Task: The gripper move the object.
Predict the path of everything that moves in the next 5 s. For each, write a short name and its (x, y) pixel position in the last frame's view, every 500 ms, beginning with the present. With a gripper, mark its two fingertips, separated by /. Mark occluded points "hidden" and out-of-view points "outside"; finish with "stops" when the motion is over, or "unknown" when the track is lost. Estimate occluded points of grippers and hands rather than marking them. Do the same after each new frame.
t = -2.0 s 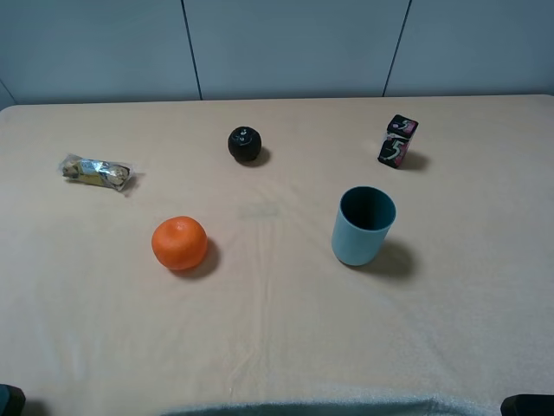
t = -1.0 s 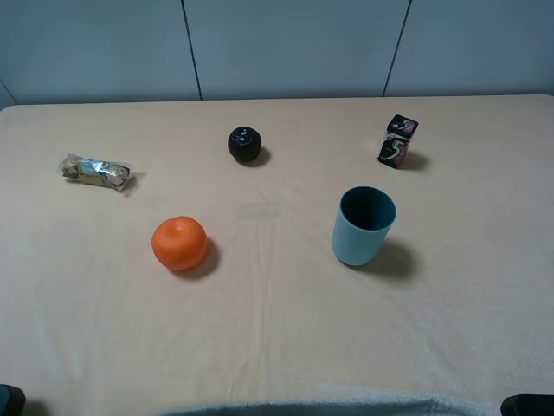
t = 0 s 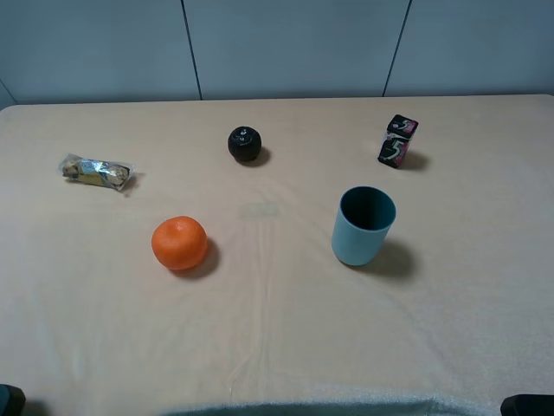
black robot gripper: outside (468, 43)/(532, 13) (396, 47)/(463, 16) (337, 63)/(396, 36) (292, 80)/(350, 55) (248, 97)/(304, 74) (230, 112)/(282, 90) (222, 127)/(271, 105) (222, 141)/(267, 117) (223, 147)/(266, 121) (224, 157)/(264, 131)

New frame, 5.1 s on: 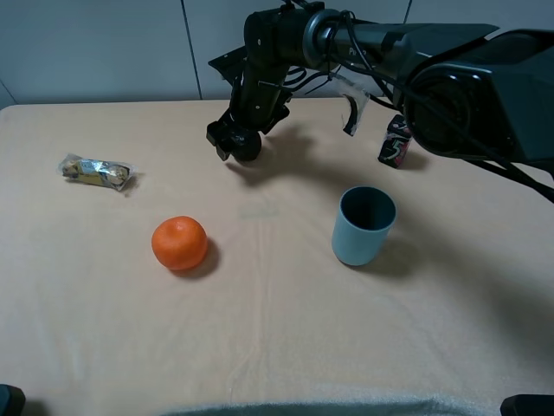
glossy black round fruit: (245, 144) (245, 144) (245, 144) (247, 142) (248, 130) (262, 107) (289, 80) (319, 56) (376, 57) (433, 58) (468, 79)
black robot gripper: (224, 159)/(264, 133) (227, 162)/(261, 138) (231, 161)/(258, 140) (233, 158)/(258, 139) (234, 148)/(260, 128) (247, 125)/(275, 106) (272, 97)/(303, 80) (300, 73)/(334, 57) (354, 71)/(392, 58) (409, 70)/(450, 60) (442, 90)/(485, 82)

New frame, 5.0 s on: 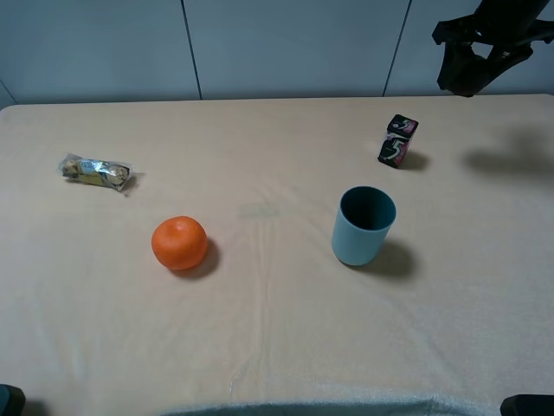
glossy black round fruit: (467, 76) (476, 105) (471, 125) (463, 140) (459, 147) (456, 154) (455, 158) stops
black robot gripper: (441, 88)/(485, 80) (450, 114)/(493, 109) (446, 134)/(488, 130) (439, 149)/(479, 145) (436, 155)/(476, 151) (432, 161)/(473, 158) (431, 159)/(476, 157) (433, 146)/(485, 147) (444, 133)/(503, 135) (457, 57)/(517, 78) (467, 0)/(527, 35)

